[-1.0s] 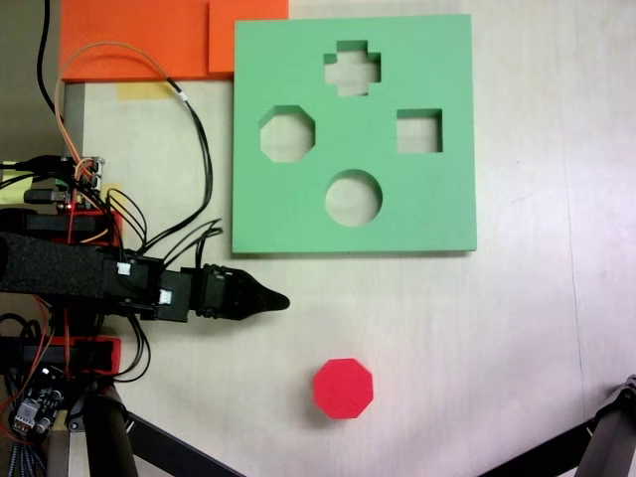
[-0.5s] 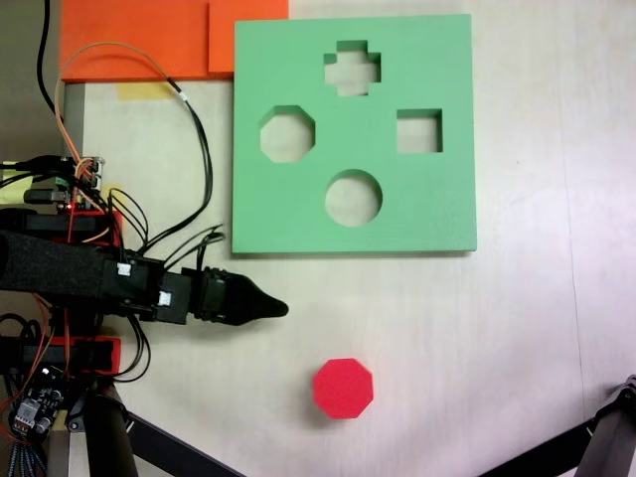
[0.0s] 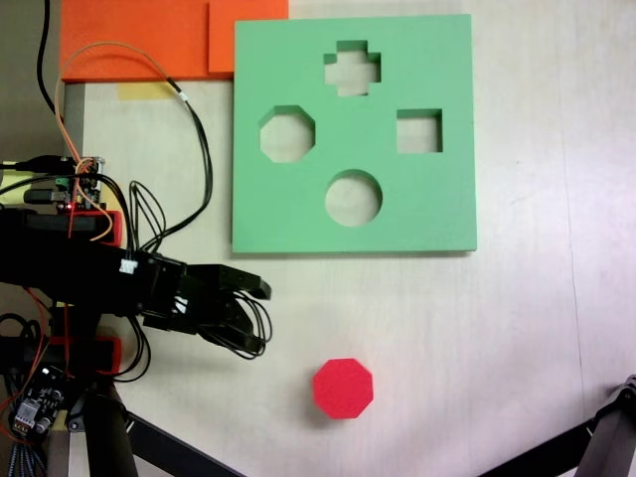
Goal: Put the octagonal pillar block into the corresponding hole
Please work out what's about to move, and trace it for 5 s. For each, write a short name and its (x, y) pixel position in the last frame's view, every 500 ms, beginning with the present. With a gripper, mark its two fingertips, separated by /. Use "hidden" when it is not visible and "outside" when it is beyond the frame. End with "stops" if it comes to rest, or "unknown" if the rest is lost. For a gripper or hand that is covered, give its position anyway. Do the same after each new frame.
red octagonal block: (343, 389) (343, 389) (343, 389) (343, 389) (342, 388) (329, 383) (318, 280) (307, 190) (291, 153) (280, 127) (279, 125)
black robot gripper: (261, 348)/(268, 292) (288, 380)/(299, 318) (315, 412)/(329, 345) (331, 419)/(344, 352) (339, 416)/(346, 359) (329, 410)/(334, 356) (312, 311)/(319, 253) (300, 223)/(303, 164) (289, 182)/(285, 125) (279, 155)/(272, 99) (274, 153)/(275, 97)

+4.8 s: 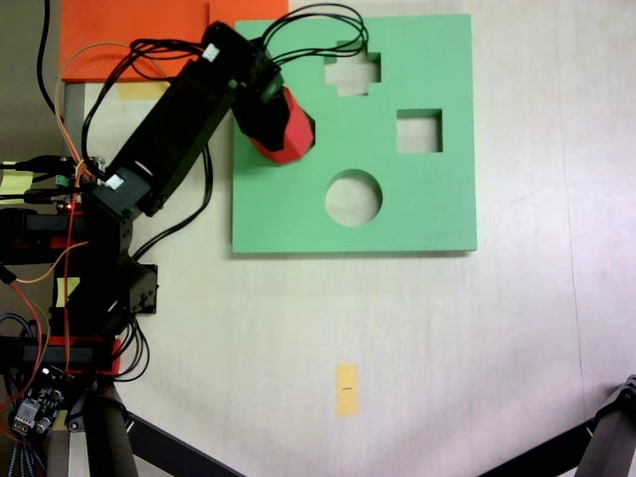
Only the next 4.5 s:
black robot gripper: (274, 150)/(270, 94) (273, 157)/(281, 101) (278, 154)/(283, 98) (273, 147)/(280, 92) (274, 161)/(287, 92) (303, 192)/(294, 157) (372, 272)/(360, 262) (353, 304)/(348, 304) (305, 294)/(303, 294) (289, 289)/(288, 290)

